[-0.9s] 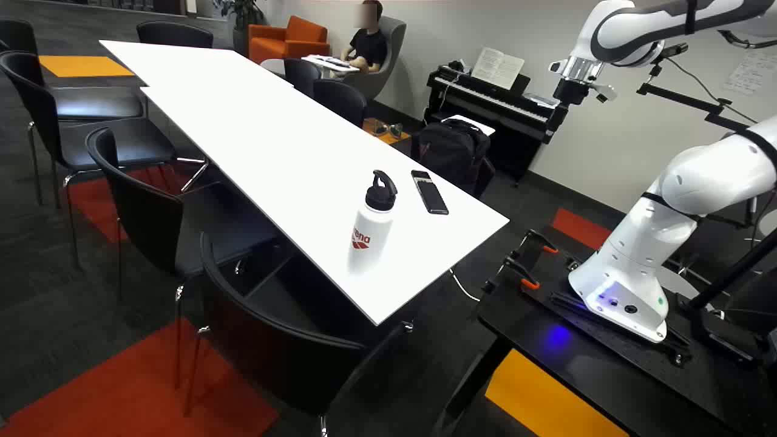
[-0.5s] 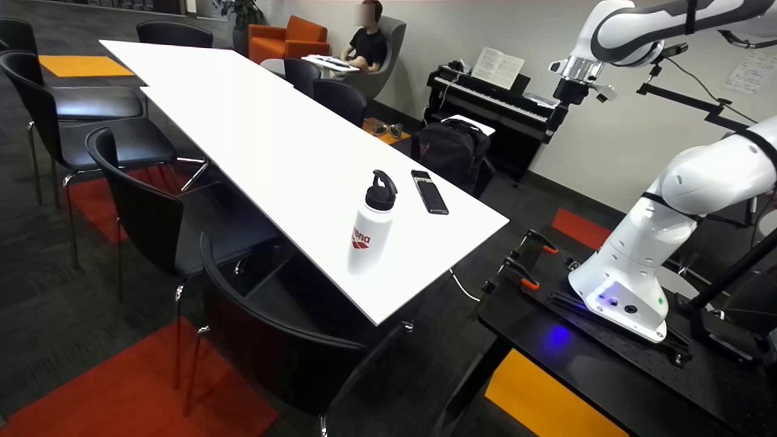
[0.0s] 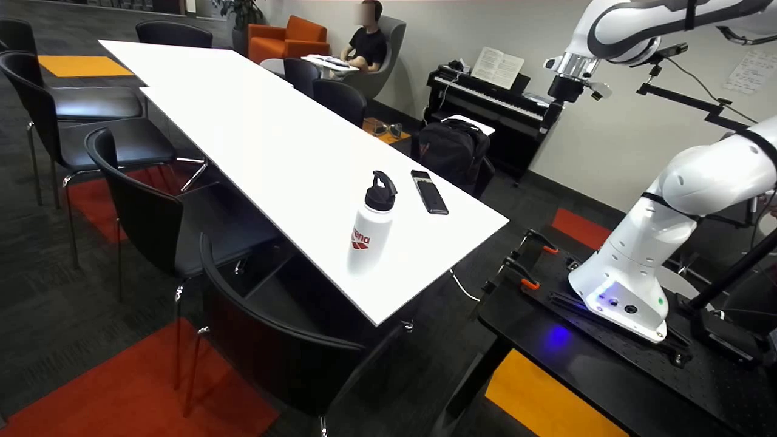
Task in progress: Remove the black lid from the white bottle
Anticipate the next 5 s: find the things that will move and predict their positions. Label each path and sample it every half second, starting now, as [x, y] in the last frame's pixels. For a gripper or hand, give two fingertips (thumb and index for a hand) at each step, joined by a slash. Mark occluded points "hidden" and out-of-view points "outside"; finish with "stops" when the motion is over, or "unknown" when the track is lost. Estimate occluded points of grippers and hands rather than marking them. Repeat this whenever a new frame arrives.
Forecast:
human hand: outside outside outside [758, 203]/[755, 215] [743, 221]/[740, 233] [750, 230]/[747, 242] [758, 234]/[753, 246] [762, 232]/[757, 244] [764, 226]/[759, 239] [766, 221]/[762, 234] [763, 220]/[759, 232]
gripper: [540, 136]/[538, 141] [507, 137]/[500, 140] [505, 139]/[499, 143] [481, 143]/[469, 143] [436, 145]/[413, 146] [405, 160]/[379, 163] [398, 172]/[371, 178] [393, 183]/[375, 188] [387, 187]/[381, 189] [387, 186]/[381, 188] [385, 177]/[379, 178]

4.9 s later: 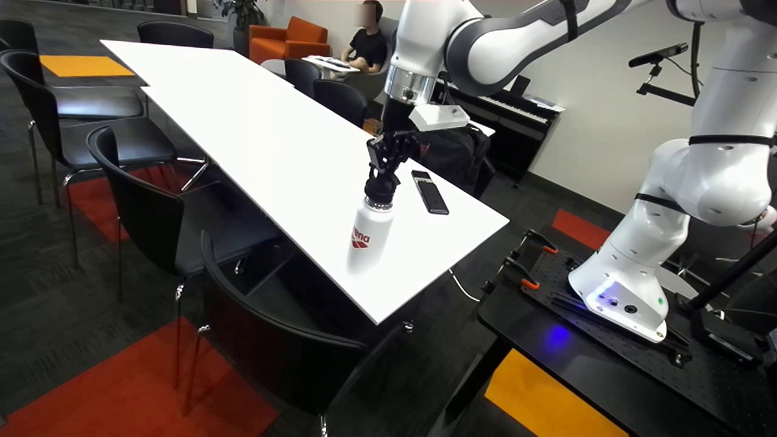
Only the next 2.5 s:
black bottle lid: [381, 186] [393, 169] [405, 151] [407, 161] [403, 193] [404, 209]
human hand: [770, 218]/[765, 231] [746, 225]/[742, 236] [722, 231]/[718, 242] [714, 247]/[709, 257] [710, 262]/[705, 273] [707, 267]/[703, 278]
gripper: [386, 179]/[380, 181] [386, 165]/[379, 166] [404, 137]/[400, 137] [411, 157]/[407, 158] [406, 192]/[402, 193] [407, 210]/[404, 211]

